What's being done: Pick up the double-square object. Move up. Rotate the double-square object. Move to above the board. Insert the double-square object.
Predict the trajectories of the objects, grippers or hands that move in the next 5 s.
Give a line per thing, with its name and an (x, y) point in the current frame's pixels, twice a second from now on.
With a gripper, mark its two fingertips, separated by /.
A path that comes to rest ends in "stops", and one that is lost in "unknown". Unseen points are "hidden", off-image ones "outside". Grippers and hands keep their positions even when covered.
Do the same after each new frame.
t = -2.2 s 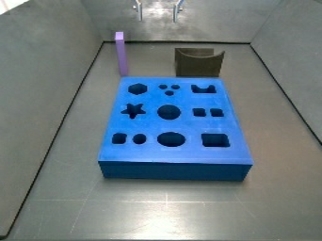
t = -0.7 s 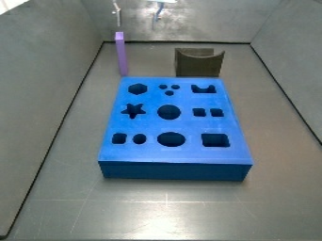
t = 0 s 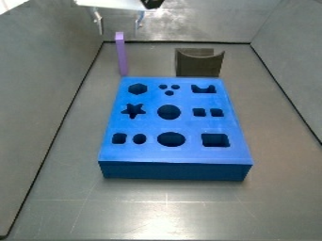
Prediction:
purple double-square peg: (121, 54) (121, 54) (116, 54) (111, 54) (109, 53) (113, 46) (121, 32) (126, 17) (128, 8) (126, 5) (125, 4)
gripper: (135, 37)/(105, 35) (129, 47)/(99, 47) (119, 51)/(105, 52) (118, 51)/(105, 52) (117, 51)/(104, 52) (120, 45)/(106, 46) (130, 30)/(115, 31) (135, 9)/(120, 10) outside outside outside

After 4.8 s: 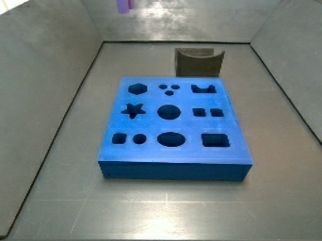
purple double-square peg: (125, 5) (125, 4) (125, 4) (124, 4) (124, 3) (123, 4) (123, 13) (125, 28) (126, 42) (128, 55) (128, 55)
gripper: outside outside outside outside outside outside (127, 12)/(128, 7) (129, 31)/(130, 25) (130, 46)/(131, 40) (131, 58)/(133, 45) (130, 43)/(132, 31)

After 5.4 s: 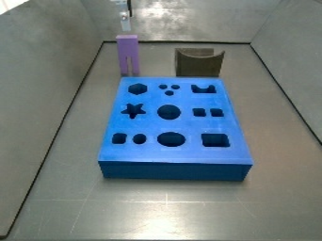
purple double-square peg: (128, 55) (128, 55) (128, 55) (128, 55) (128, 55) (128, 54) (129, 54) (127, 51) (117, 35) (107, 19) (101, 9)
gripper: (129, 30)/(129, 19) (135, 30)/(124, 20) (140, 29)/(119, 22) (143, 27)/(115, 24) (145, 25)/(113, 25) (145, 33)/(113, 34) (145, 48)/(115, 48) (136, 52)/(122, 52) (125, 37)/(111, 38) (116, 19)/(102, 20) outside/(94, 0)

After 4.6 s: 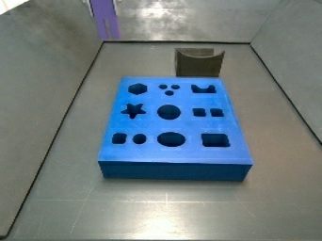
purple double-square peg: (105, 16) (100, 7) (97, 1) hidden hidden hidden hidden (192, 6) (211, 14) (215, 39) (214, 68)
gripper: (115, 16)/(100, 17) outside outside outside outside outside outside outside outside (233, 31)/(207, 34) (227, 70)/(204, 71)

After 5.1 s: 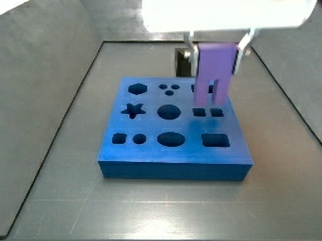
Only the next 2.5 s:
purple double-square peg: (214, 73) (209, 87) (215, 88) (215, 88) (214, 86) (211, 101)
gripper: (226, 75)/(203, 76) (221, 87)/(199, 88) (226, 88)/(205, 89) (226, 87)/(205, 88) (224, 86)/(203, 87) (220, 93)/(199, 94)

